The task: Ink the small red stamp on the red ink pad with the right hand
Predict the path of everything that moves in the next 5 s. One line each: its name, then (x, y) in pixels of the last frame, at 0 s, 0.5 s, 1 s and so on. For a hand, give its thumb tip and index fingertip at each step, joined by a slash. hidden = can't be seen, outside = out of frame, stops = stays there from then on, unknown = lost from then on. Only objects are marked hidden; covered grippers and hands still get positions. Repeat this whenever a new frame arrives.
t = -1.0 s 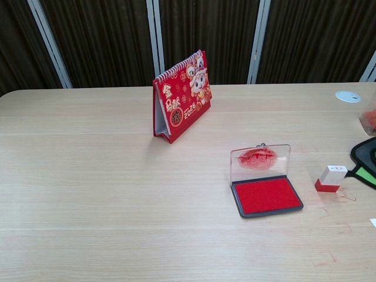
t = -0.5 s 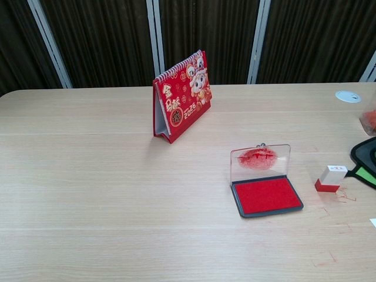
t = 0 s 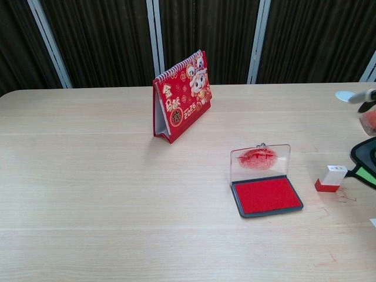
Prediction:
small red and white stamp: (331, 179) (331, 179) (331, 179) (331, 179) (329, 178) (316, 165) (283, 177) (272, 175) (272, 180) (275, 186) (290, 181)
red ink pad with clear lid: (264, 182) (264, 182) (264, 182) (264, 182) (264, 182) (264, 182) (264, 182) (264, 182) (265, 182) (269, 183) (274, 183)
right robot hand: (375, 133)/(349, 100) (345, 177)/(325, 147) (341, 180)/(330, 162) (331, 178)/(324, 164) (326, 173)/(324, 165) (314, 161)/(310, 152) (283, 173)/(276, 164) (271, 172)/(266, 164) (269, 177)/(264, 169) (270, 185)/(266, 177) (286, 179)/(282, 171)

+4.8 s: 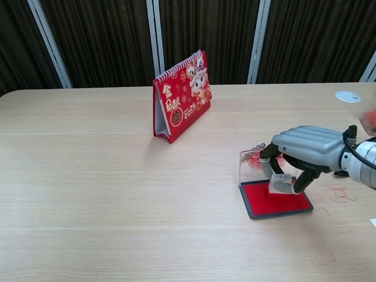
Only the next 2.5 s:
small red and white stamp: (279, 186) (307, 172) (329, 174) (337, 181) stops
right robot hand: (274, 185)/(270, 178) (304, 169)/(299, 161) (326, 170)/(321, 162) (335, 179)/(329, 170) (337, 178)/(328, 167) (337, 173)/(325, 159)

